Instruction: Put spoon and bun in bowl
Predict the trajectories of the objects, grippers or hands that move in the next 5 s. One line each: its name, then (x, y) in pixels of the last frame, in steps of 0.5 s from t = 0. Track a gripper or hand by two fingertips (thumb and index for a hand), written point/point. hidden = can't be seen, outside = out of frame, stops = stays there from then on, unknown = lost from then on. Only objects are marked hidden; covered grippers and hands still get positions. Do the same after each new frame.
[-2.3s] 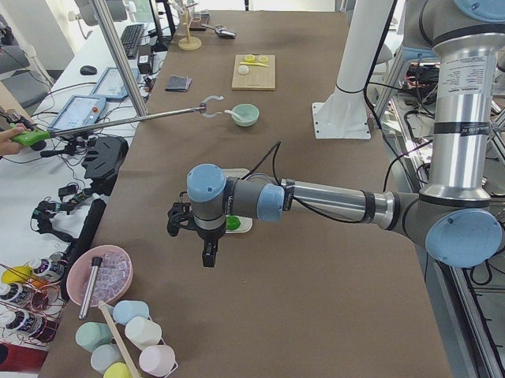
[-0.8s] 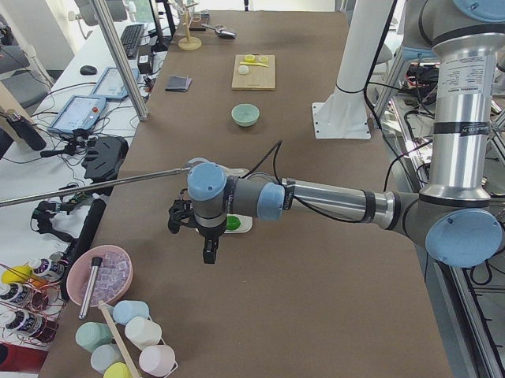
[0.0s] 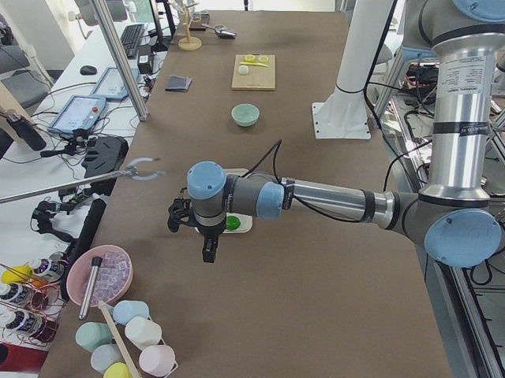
long reacher tool with green handle: (75, 184) (67, 176) (59, 169) (50, 161) stops
robot's left gripper: (212, 258)/(217, 231) (211, 256)/(216, 229) (210, 254)/(216, 227) (210, 253)/(216, 226) (207, 241)/(215, 216) (206, 233)/(214, 208) (207, 224)/(216, 199) (209, 220)/(216, 195) stops
robot's right gripper: (246, 9)/(246, 3) (246, 9)/(246, 3) (246, 9)/(246, 3) (246, 9)/(245, 3) (243, 9)/(242, 2) (239, 16)/(238, 9) (238, 42)/(237, 36) (242, 63)/(242, 57) (247, 70)/(246, 64) stops

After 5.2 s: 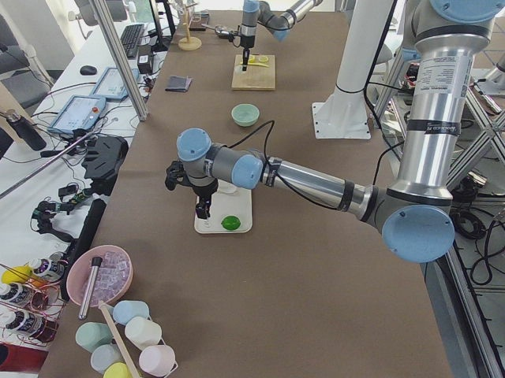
white spoon: (223, 189) (223, 189) (223, 189) (223, 189) (223, 189) (223, 189) (223, 189) (223, 189) (227, 163) (231, 134) (234, 110)
white bun: (243, 69) (249, 90) (252, 104) (247, 107) (248, 116) stops
hand on the left: outside outside outside (67, 62)/(69, 68) (88, 65)/(93, 69) (90, 65)/(96, 69) (91, 64)/(96, 68) (91, 64)/(97, 68) (105, 52)/(111, 55) (120, 39)/(127, 42) (128, 30)/(134, 33)
hand on the right: outside outside outside (45, 38)/(51, 31) (96, 40)/(102, 36) (101, 40)/(107, 36) (101, 40)/(107, 36) (101, 40)/(107, 36) outside outside outside
robot's left gripper: (207, 215)/(213, 192) (202, 197)/(208, 177) (205, 193)/(211, 174) (205, 194)/(210, 176) (214, 193)/(219, 176) (217, 195)/(221, 180) (217, 194)/(220, 185) (217, 190)/(218, 187) (214, 158)/(214, 155) (228, 123)/(228, 120) (238, 113)/(238, 110)
robot's right gripper: (244, 71)/(244, 70) (255, 93)/(255, 92) (257, 107)/(257, 107) (252, 108)/(252, 107) (247, 106)/(250, 100) (245, 89)/(248, 83) (244, 82)/(247, 75) (244, 77)/(247, 70) (243, 65)/(245, 58) (240, 52)/(242, 46) (240, 47)/(242, 40)

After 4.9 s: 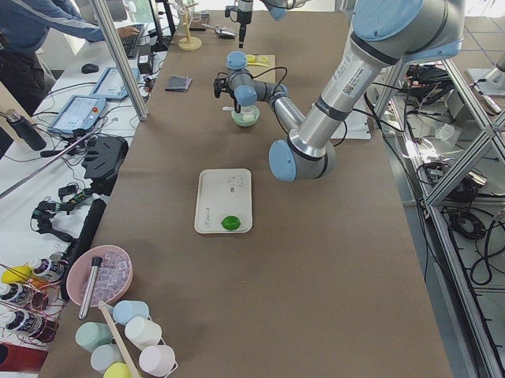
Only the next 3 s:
hand on the left: (133, 28)/(140, 31) (105, 37)/(110, 41) (78, 46)/(81, 51) (58, 53)/(60, 58) outside outside outside
robot's left gripper: (237, 113)/(238, 110) (236, 116)/(236, 108) (219, 136)/(223, 119) (199, 182)/(211, 165) (213, 237)/(227, 214) (220, 252)/(233, 226) (223, 253)/(235, 227)
robot's right gripper: (240, 47)/(241, 41) (243, 44)/(244, 38) (242, 34)/(243, 28) (243, 15)/(242, 8) (243, 9)/(241, 2) stops

